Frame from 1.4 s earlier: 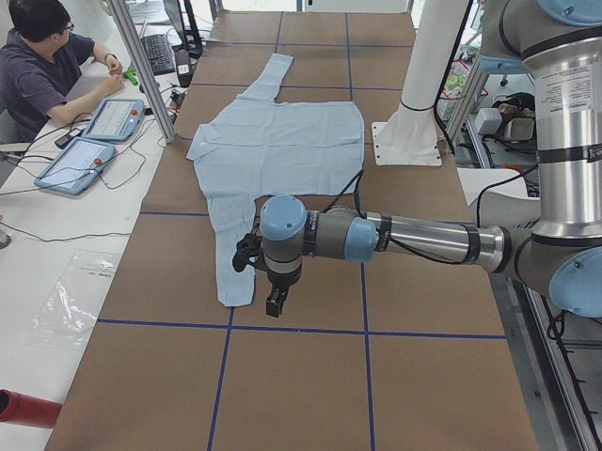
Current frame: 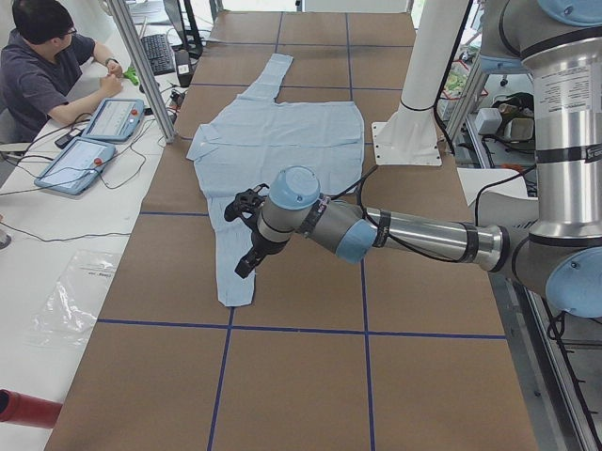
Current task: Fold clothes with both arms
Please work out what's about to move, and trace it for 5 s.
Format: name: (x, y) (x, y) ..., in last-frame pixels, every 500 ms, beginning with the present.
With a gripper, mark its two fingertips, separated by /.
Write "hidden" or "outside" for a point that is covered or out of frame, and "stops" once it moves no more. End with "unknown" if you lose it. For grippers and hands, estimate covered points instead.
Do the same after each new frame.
robot's left gripper: (246, 275)/(268, 252) (222, 269)/(248, 248) stops
robot's right gripper: (298, 7)/outside (291, 10)/(286, 2) (283, 34)/(283, 26) (279, 55)/(281, 46) (279, 60)/(280, 53) (279, 59)/(280, 57) (276, 57)/(276, 57) (259, 57)/(259, 57) (246, 84)/(246, 84) (247, 115)/(247, 115) (254, 131)/(254, 131)

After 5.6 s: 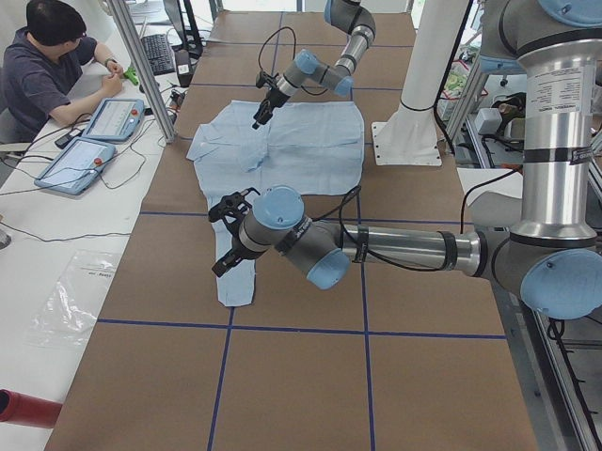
robot's left gripper: (222, 269)/(248, 249) (222, 263)/(246, 240) (232, 263)/(247, 237) (237, 284)/(244, 261) (239, 301)/(244, 281) (238, 302)/(242, 286) (243, 301)/(247, 286) (244, 304)/(248, 289) (246, 305)/(250, 291) (249, 299)/(249, 298) (246, 270)/(246, 270)
robot's right gripper: (254, 129)/(255, 121) (246, 89)/(248, 78) (249, 44)/(248, 35) (254, 30)/(254, 21) stops

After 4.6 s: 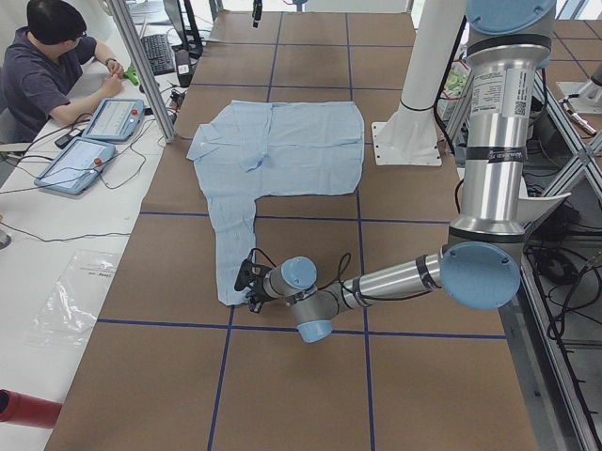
light blue shirt: (271, 167) (273, 162) (276, 157) (278, 153) (279, 149) stops
robot's left gripper: (249, 296)/(249, 296) (245, 255)/(245, 255) (242, 186)/(242, 185) (255, 124)/(255, 124) (262, 104)/(262, 104) (272, 100)/(272, 100) (281, 109)/(283, 96) (291, 120)/(297, 101) (304, 142)/(311, 122) (317, 178)/(323, 159) (333, 195)/(336, 177)
robot's right gripper: (255, 29)/(255, 20) (256, 28)/(256, 19) (256, 28)/(256, 19) (257, 28)/(256, 19) (257, 29)/(256, 20) (257, 29)/(256, 20) (257, 29)/(257, 20) (265, 39)/(265, 31) (294, 64)/(296, 56) (319, 83)/(321, 74) (322, 84)/(324, 75)

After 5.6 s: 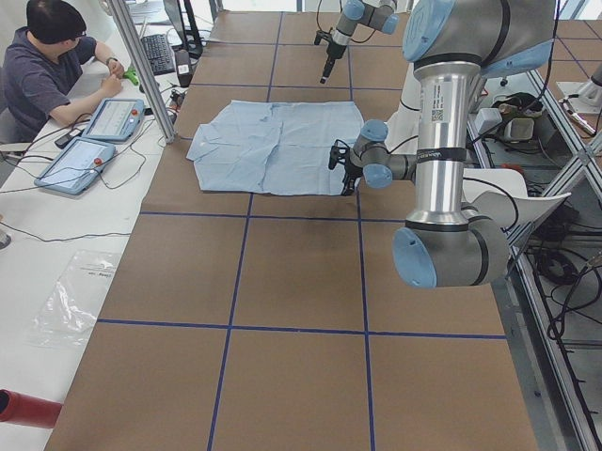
robot's left gripper: (344, 195)/(345, 183) (348, 193)/(349, 186) (348, 194)/(349, 187) (348, 193)/(349, 189) (348, 188)/(348, 187) (346, 182)/(346, 182) (344, 180)/(344, 180) stops
robot's right gripper: (322, 84)/(324, 75) (322, 84)/(324, 76) (323, 85)/(325, 76) (323, 85)/(325, 77) (325, 86)/(327, 77) (333, 92)/(336, 85) (339, 99)/(341, 92) (344, 102)/(346, 96) (348, 104)/(350, 99) stops

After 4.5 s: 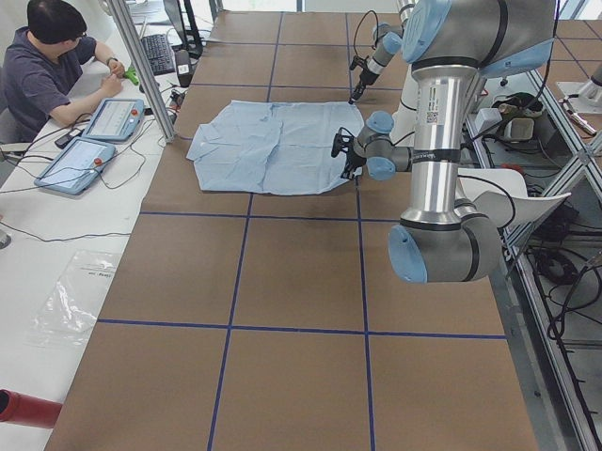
light blue shirt: (278, 148) (278, 148) (278, 148) (278, 148) (287, 145) (295, 142) (303, 139) (290, 141) (286, 142) (284, 144) (281, 145)
robot's left gripper: (343, 177)/(343, 177) (343, 176)/(343, 176) (343, 176)/(343, 176) (343, 175)/(343, 175) (351, 157)/(351, 157) (377, 122)/(377, 122) (356, 118)/(356, 118) (320, 120)/(320, 120) (284, 134)/(284, 134) (257, 162)/(257, 162) (247, 180)/(247, 180)
robot's right gripper: (350, 104)/(351, 101) (351, 105)/(352, 102) (352, 106)/(353, 103) (350, 103)/(350, 103) (352, 82)/(352, 82) (370, 57)/(370, 57) (355, 55)/(355, 55) (325, 50)/(325, 50) (288, 63)/(288, 63) (269, 87)/(269, 87) (268, 92)/(268, 92)

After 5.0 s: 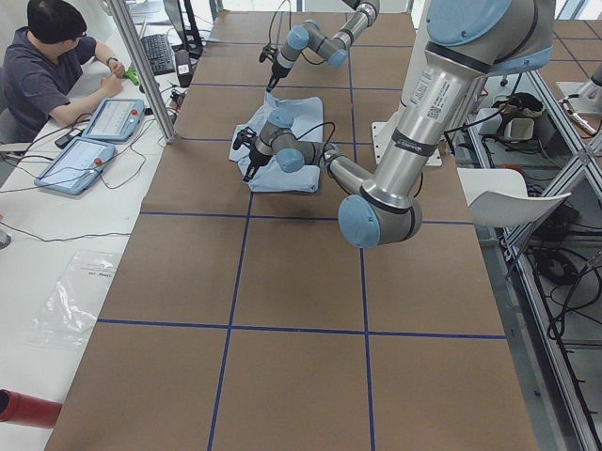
light blue shirt: (281, 146) (281, 146) (280, 146) (280, 147) (280, 147) (279, 149) (276, 156) (272, 163) (266, 170) (254, 178) (242, 185)
robot's left gripper: (246, 181)/(246, 181) (242, 181)/(242, 181) (243, 181)/(248, 173) (267, 184)/(277, 167) (298, 190)/(306, 172) (309, 190)/(314, 175) (313, 184)/(313, 183) (294, 193)/(294, 193) (224, 211)/(225, 211) (182, 190)/(182, 190) (179, 192)/(183, 188)
robot's right gripper: (268, 92)/(268, 92) (268, 90)/(268, 90) (267, 93)/(270, 86) (266, 93)/(271, 81) (265, 93)/(271, 81) (265, 93)/(271, 81) (266, 93)/(271, 82) (266, 94)/(271, 82) (267, 96)/(272, 84) (267, 98)/(272, 87) (265, 104)/(271, 94)

